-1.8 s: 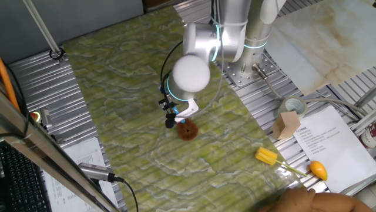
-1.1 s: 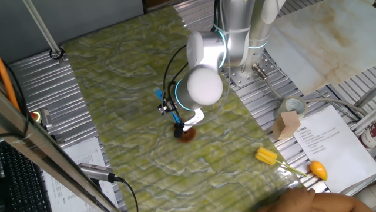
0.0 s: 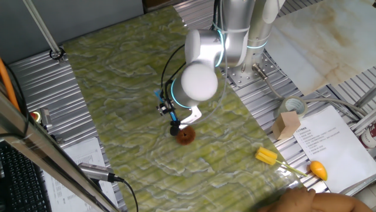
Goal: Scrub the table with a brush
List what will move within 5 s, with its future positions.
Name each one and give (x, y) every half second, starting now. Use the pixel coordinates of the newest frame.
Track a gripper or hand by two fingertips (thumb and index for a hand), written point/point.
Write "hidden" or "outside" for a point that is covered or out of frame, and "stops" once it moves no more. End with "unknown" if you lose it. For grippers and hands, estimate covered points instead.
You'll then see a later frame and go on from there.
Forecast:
brush with blue handle and brown bristles: (175, 120) (176, 120) (176, 120) (178, 120) (186, 120) (188, 120) (183, 120) (176, 120) (176, 120) (179, 120) (186, 120)
robot gripper: (166, 110)/(170, 106) (166, 110)/(171, 106) (167, 110)/(171, 106) (169, 110)/(173, 107) (177, 109)/(182, 105) (179, 109)/(184, 106) (173, 110)/(178, 106) (166, 111)/(171, 107) (166, 110)/(171, 106) (170, 110)/(174, 106) (177, 110)/(181, 106)

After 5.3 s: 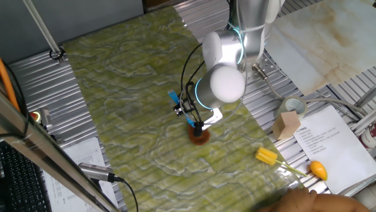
brush with blue handle and brown bristles: (189, 121) (182, 120) (182, 120) (185, 121) (187, 121) (190, 121) (184, 120) (175, 119) (176, 119) (185, 123) (186, 123)
robot gripper: (180, 110)/(184, 106) (173, 110)/(178, 106) (173, 110)/(178, 107) (175, 110)/(180, 107) (177, 110)/(182, 107) (182, 110)/(186, 107) (175, 110)/(180, 107) (166, 110)/(171, 106) (166, 110)/(171, 106) (176, 112)/(181, 109) (177, 112)/(182, 109)

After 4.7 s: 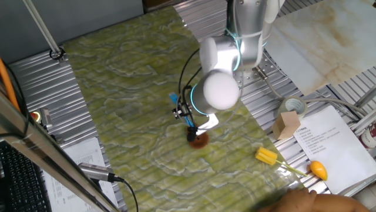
brush with blue handle and brown bristles: (189, 124) (185, 122) (181, 120) (177, 115) (173, 106) (174, 108) (176, 114) (179, 122) (179, 122) (173, 121) (166, 121)
robot gripper: (180, 113)/(184, 110) (176, 111)/(181, 108) (172, 110)/(177, 106) (168, 106)/(173, 102) (164, 97)/(169, 94) (165, 98)/(170, 95) (168, 103)/(173, 100) (172, 110)/(177, 107) (171, 110)/(176, 107) (164, 110)/(169, 107) (157, 110)/(162, 107)
human hand: (313, 191)/(289, 190) (313, 191)/(289, 190) (313, 191)/(289, 190) (313, 191)/(289, 190) (313, 191)/(289, 190) (313, 191)/(289, 190) (313, 191)/(289, 190) (313, 191)/(289, 190) (314, 191)/(289, 190) (314, 190)/(296, 178) (314, 189)/(300, 172)

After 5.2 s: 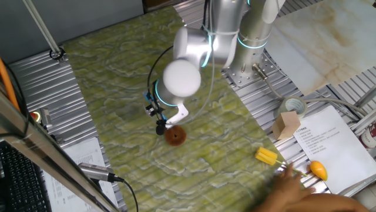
robot gripper: (155, 110)/(160, 107) (155, 111)/(159, 107) (153, 113)/(159, 108) (149, 114)/(159, 106) (140, 101)/(154, 93) (128, 89)/(145, 85) (127, 78)/(140, 77) (130, 74)/(137, 70) (130, 74)/(134, 71) stops
human hand: (314, 189)/(300, 173) (315, 192)/(302, 179) (316, 194)/(304, 183) (315, 194)/(303, 183) (294, 196)/(280, 189) (269, 203)/(266, 199) (325, 204)/(330, 190) outside outside outside outside

